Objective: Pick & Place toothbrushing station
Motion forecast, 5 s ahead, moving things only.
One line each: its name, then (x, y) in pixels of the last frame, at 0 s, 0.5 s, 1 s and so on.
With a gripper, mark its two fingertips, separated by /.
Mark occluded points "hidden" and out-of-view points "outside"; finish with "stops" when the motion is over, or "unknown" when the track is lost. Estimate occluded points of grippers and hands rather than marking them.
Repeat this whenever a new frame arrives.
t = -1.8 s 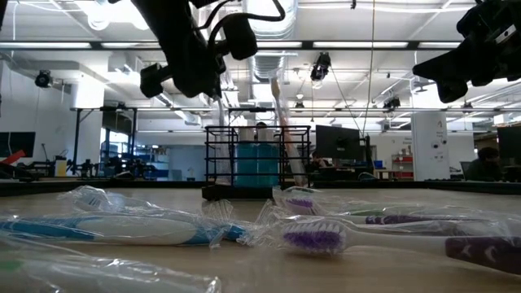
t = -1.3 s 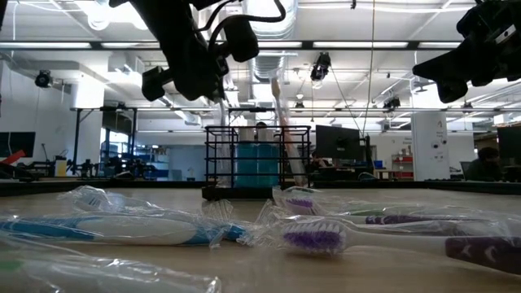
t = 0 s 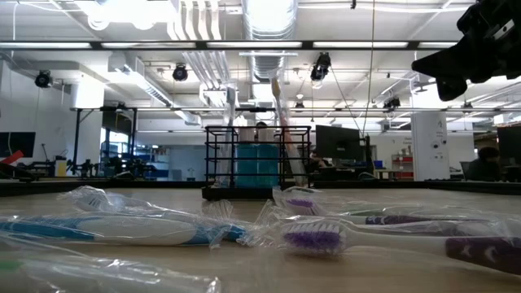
robot's left gripper: outside outside (134, 43)/(134, 43) (135, 87)/(135, 86) (136, 77)/(136, 77) (135, 78)/(134, 78) (134, 81)/(133, 81) stops
robot's right gripper: (413, 66)/(413, 66) (413, 60)/(413, 60) (413, 59)/(412, 59) (410, 61)/(410, 61) (397, 69)/(397, 69) (368, 98)/(369, 108) (321, 142)/(329, 152) (319, 174)/(330, 181) (323, 195)/(334, 201) (336, 212)/(342, 212) (350, 217)/(348, 211)

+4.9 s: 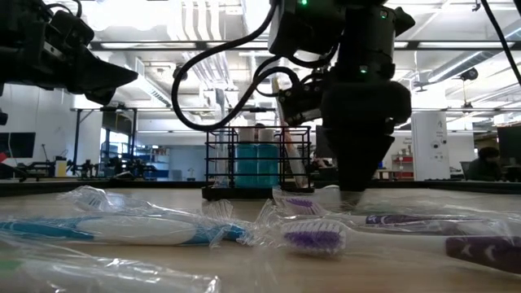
wrapped green and white toothbrush: (392, 212) (392, 212) (390, 155) (388, 84) (385, 13) (413, 18) (429, 30) (425, 40) (376, 30) (306, 21) (291, 66)
robot's right gripper: (349, 216)/(348, 211) (353, 217)/(349, 213) (349, 211)/(348, 211) (315, 78)/(314, 79) outside outside outside (422, 12)/(422, 12) outside outside (284, 33)/(284, 33)

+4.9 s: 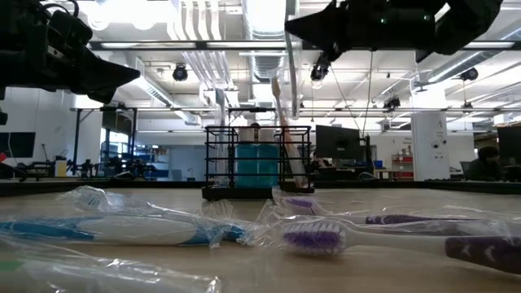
wrapped green and white toothbrush: (291, 61) (288, 87) (285, 113) (286, 126) (290, 130) (288, 129) stops
robot's left gripper: (135, 80)/(135, 80) (135, 79)/(135, 79) (135, 79)/(135, 79) (135, 79)/(135, 79) (135, 79)/(135, 78) (135, 79)/(135, 78) (136, 73)/(135, 73) (137, 74)/(137, 74) (145, 54)/(144, 54) (167, 72)/(165, 70) (180, 87)/(143, 70)
robot's right gripper: (285, 26)/(285, 26) (276, 62)/(276, 62) (274, 95)/(274, 95) (274, 101)/(274, 101) (279, 108)/(279, 108) (278, 106)/(282, 109) (303, 45)/(304, 56) outside outside (409, 8)/(409, 9) (409, 12)/(408, 13)

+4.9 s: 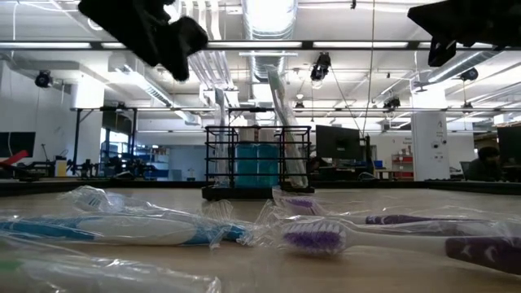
wrapped blue and white toothbrush: (160, 216) (160, 216) (160, 216) (160, 216) (161, 217) (182, 190) (227, 86) (254, 50) (261, 45) (278, 34) (281, 37)
robot's left gripper: (182, 77)/(154, 64) (162, 140)/(113, 120) (150, 187)/(105, 185) (129, 193)/(77, 191) (124, 216)/(92, 221) (117, 187)/(115, 187) (183, 78)/(182, 78) (212, 47)/(212, 47) (220, 36)/(219, 36) (235, 25)/(235, 25) (239, 21)/(239, 21)
robot's right gripper: (409, 12)/(408, 13) (409, 12)/(409, 12) (409, 12)/(409, 12) (408, 20)/(408, 20) (407, 21)/(406, 22) (407, 22)/(406, 22) (373, 25)/(372, 28) (303, 17)/(297, 33) (270, 20)/(267, 43) (272, 27)/(270, 45) (273, 34)/(273, 36)

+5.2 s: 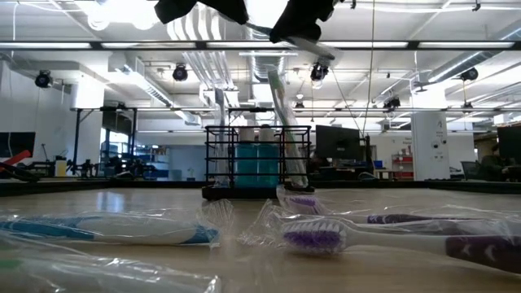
wrapped blue and white toothbrush: (282, 38) (287, 25) (276, 13) (266, 3) (265, 2) (270, 1) (266, 1) (224, 2) (170, 11) (160, 28) (157, 36)
robot's left gripper: (240, 20)/(239, 21) outside outside outside outside outside outside outside outside outside outside
robot's right gripper: (273, 35)/(273, 36) (280, 27)/(280, 28) outside outside outside outside outside outside outside outside (422, 15)/(421, 15)

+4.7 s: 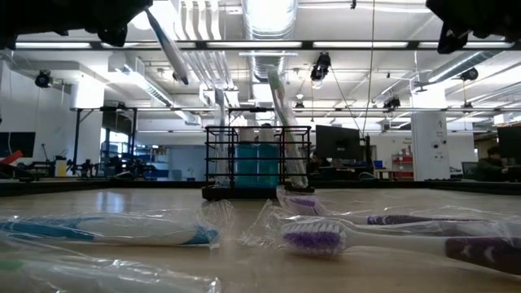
wrapped blue and white toothbrush: (160, 33) (155, 38) (143, 37) (141, 37) (147, 27) (185, 48) (224, 79) (229, 112) (231, 129) (228, 129) (225, 129)
robot's left gripper: outside (138, 2)/(137, 1) (127, 13)/(126, 13) (126, 12)/(125, 12) outside (192, 18)/(191, 18) (226, 52)/(226, 52) (234, 84)/(234, 84) (241, 106)/(241, 106) (237, 98)/(234, 95) (235, 88)/(229, 79)
robot's right gripper: (427, 1)/(427, 2) (423, 12)/(423, 12) (423, 12)/(423, 13) (421, 15)/(421, 15) (419, 17)/(419, 17) (416, 24)/(416, 25) stops

